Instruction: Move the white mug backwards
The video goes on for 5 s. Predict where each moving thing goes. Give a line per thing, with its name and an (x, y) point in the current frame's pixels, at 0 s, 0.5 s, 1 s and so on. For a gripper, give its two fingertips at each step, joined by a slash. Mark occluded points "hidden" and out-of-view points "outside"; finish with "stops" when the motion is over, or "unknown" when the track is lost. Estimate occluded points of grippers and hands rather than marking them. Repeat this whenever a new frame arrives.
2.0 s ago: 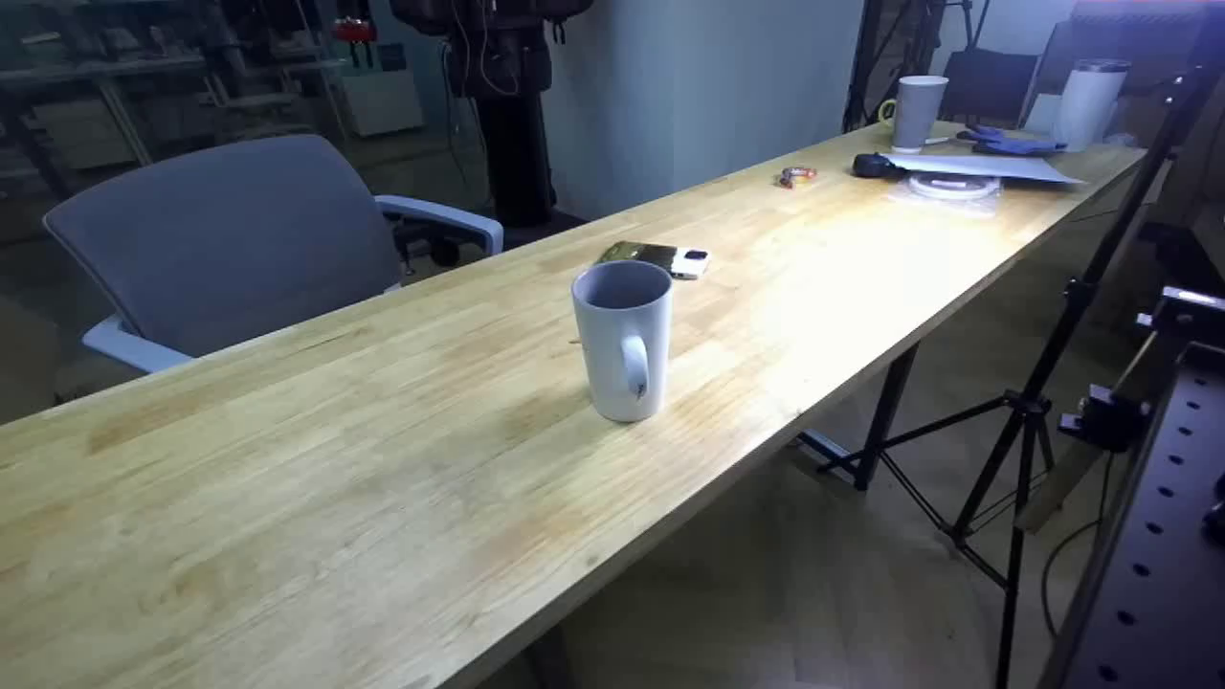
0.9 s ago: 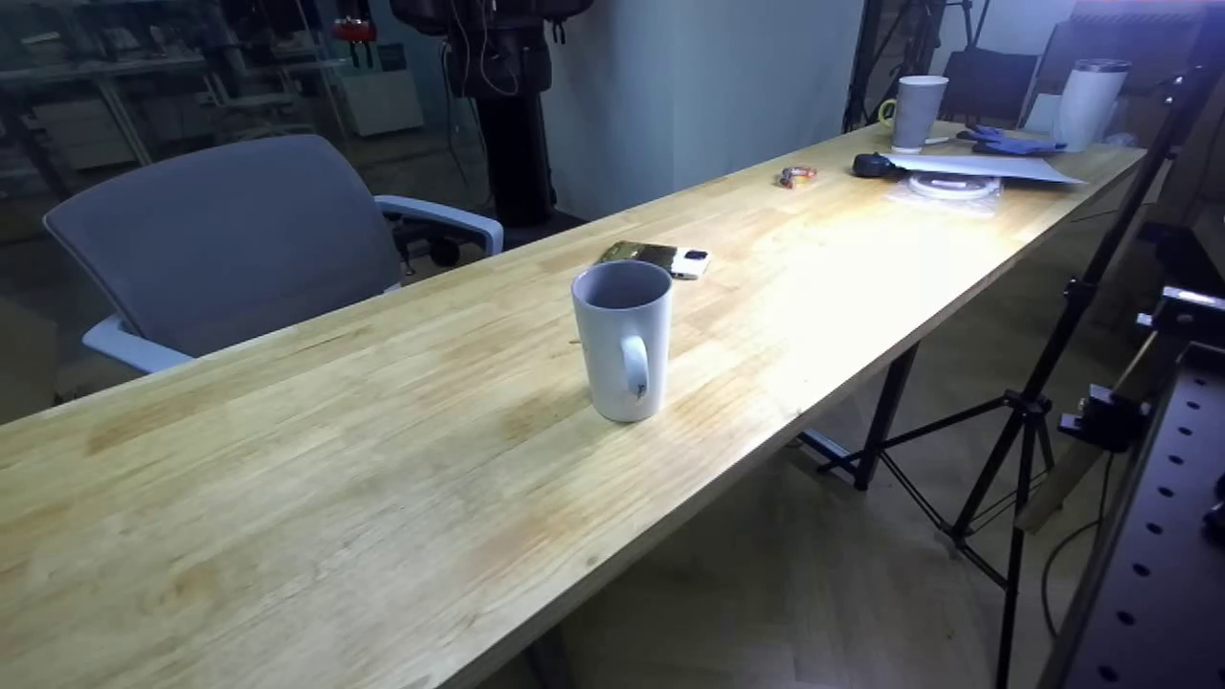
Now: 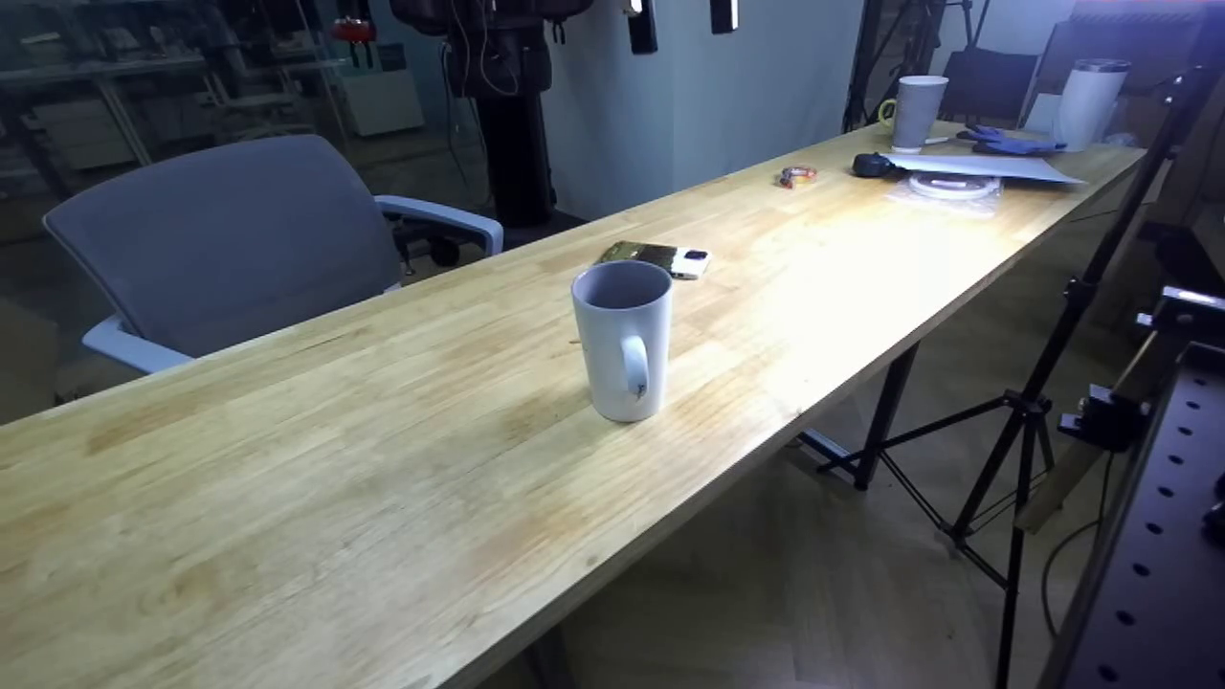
gripper: (719, 33)/(647, 52) (700, 84)/(628, 109) (716, 111)/(649, 142) (718, 110)/(651, 142) (709, 143)/(645, 177) (701, 184)/(637, 220) (695, 220)/(632, 257) (685, 237)/(621, 276) (672, 239)/(606, 277) (671, 263)/(605, 303) (663, 281)/(618, 308)

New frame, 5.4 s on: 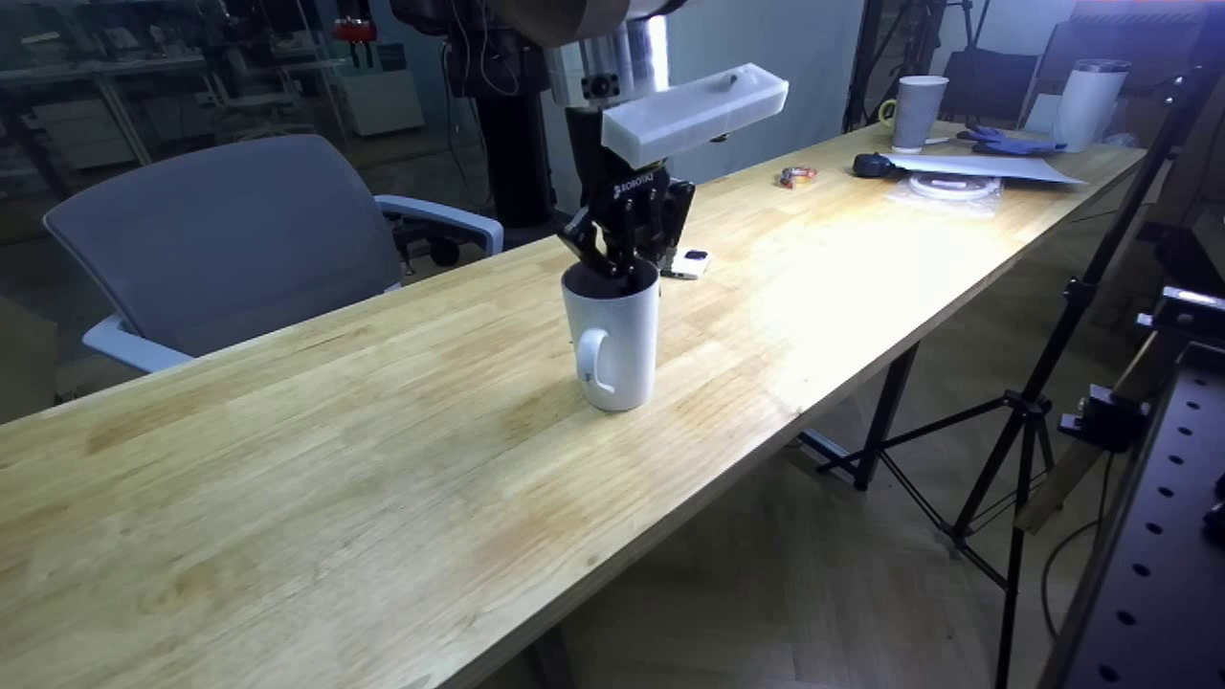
white mug: (611, 333) (609, 325) (611, 316) (597, 287) (586, 285) (571, 268) (549, 268) (523, 268) (498, 268) stops
gripper: (651, 293)/(633, 303) (650, 293)/(642, 298) (646, 279)/(638, 284) (629, 249)/(622, 253) (619, 250)/(612, 254) (602, 234)/(595, 238) (582, 236)/(574, 239) (556, 239)/(549, 242) (527, 243)/(520, 245) stops

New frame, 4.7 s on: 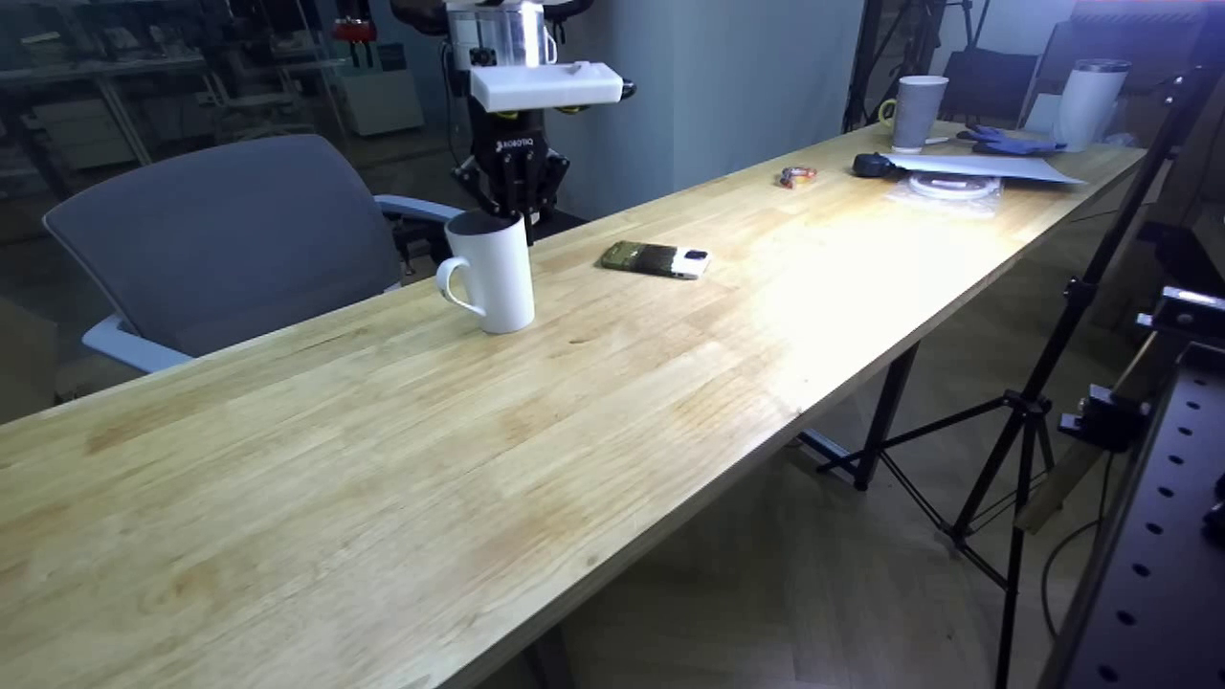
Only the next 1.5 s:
gripper: (525, 246)/(517, 247) (534, 243)/(509, 249) (543, 218)/(486, 236) (534, 179)/(467, 200)

